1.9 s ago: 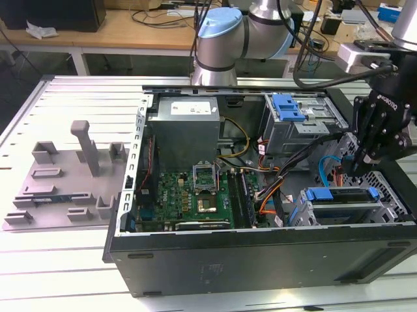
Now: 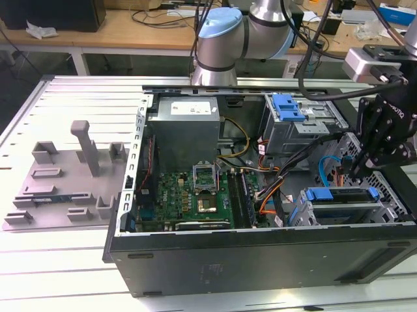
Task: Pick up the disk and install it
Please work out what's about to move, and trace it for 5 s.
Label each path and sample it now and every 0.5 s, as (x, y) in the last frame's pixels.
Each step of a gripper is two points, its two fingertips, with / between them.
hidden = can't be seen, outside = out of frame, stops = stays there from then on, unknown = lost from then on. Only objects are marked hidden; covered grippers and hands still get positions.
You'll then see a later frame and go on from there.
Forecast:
gripper: (360, 169)/(362, 172) (361, 170)/(363, 173) (362, 171)/(364, 175) (364, 173)/(366, 176) (365, 175)/(367, 178) stops

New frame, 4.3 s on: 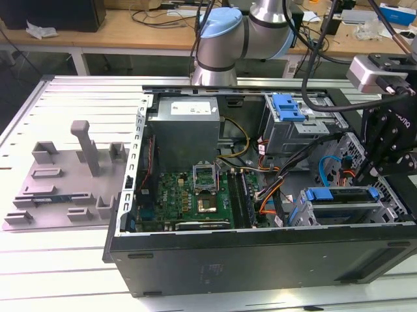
gripper: (364, 177)/(366, 180) (364, 178)/(366, 181) (364, 178)/(366, 181) (363, 178)/(365, 181) (363, 179)/(365, 182) (363, 180)/(365, 183) (363, 180)/(365, 184) (362, 181)/(364, 184) (362, 182)/(363, 185) (361, 183)/(362, 187) (359, 186)/(361, 189)

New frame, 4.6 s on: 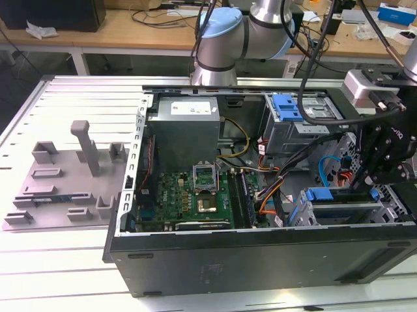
gripper: (360, 184)/(362, 187) (359, 186)/(361, 189) (359, 183)/(363, 190) (365, 172)/(370, 179) (367, 170)/(371, 177) (367, 170)/(371, 177) (367, 170)/(372, 177) (364, 165)/(369, 171) (370, 159)/(375, 165) (369, 155)/(375, 160) (366, 158)/(371, 163)

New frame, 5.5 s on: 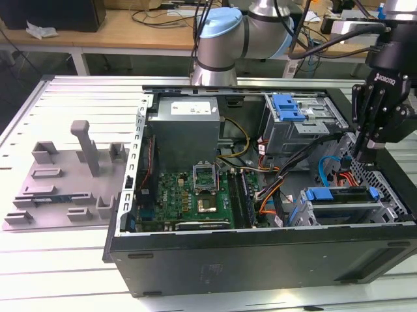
gripper: (361, 155)/(366, 160) (352, 155)/(357, 160) (349, 155)/(354, 160) (347, 156)/(352, 161) (345, 157)/(350, 162) (345, 158)/(350, 163) (345, 158)/(349, 163) (345, 158)/(349, 163) (346, 160)/(348, 162) (346, 161)/(349, 163) (350, 163)/(352, 165)

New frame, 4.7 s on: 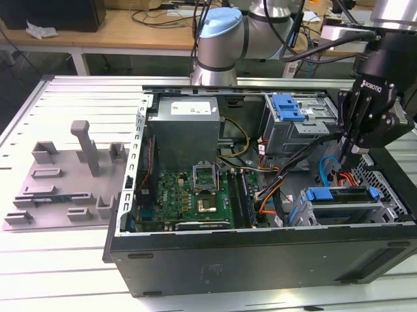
gripper: (347, 162)/(350, 164) (351, 165)/(353, 168) (352, 170)/(354, 172) (347, 169)/(349, 171) (345, 168)/(347, 171) (347, 172)/(349, 175) stops

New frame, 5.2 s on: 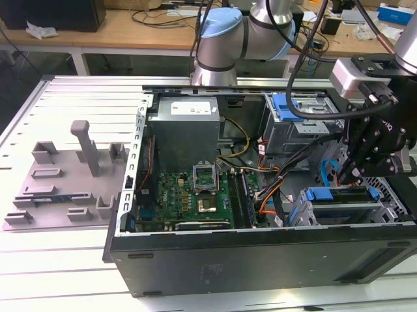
gripper: (347, 175)/(348, 178) (348, 177)/(350, 180) (349, 178)/(351, 182) (349, 179)/(351, 182) (349, 179)/(351, 183) (349, 180)/(351, 183) (348, 182)/(349, 186) (347, 184)/(349, 187) (346, 185)/(348, 188) (347, 178)/(352, 188) (353, 169)/(359, 179)

